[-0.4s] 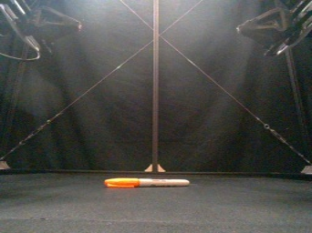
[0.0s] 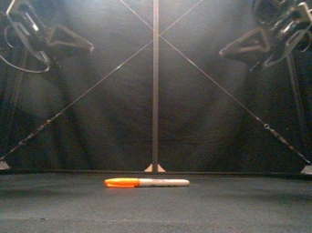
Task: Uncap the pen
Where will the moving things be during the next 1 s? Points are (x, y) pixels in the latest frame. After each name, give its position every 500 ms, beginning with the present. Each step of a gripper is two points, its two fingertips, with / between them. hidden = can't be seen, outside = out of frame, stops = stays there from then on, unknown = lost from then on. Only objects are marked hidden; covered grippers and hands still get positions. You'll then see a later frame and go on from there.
left gripper: (93, 46)/(92, 51) (101, 87)/(104, 100) (104, 98)/(106, 112)
right gripper: (220, 53)/(221, 54) (174, 148)/(170, 144) (174, 187)/(171, 183)

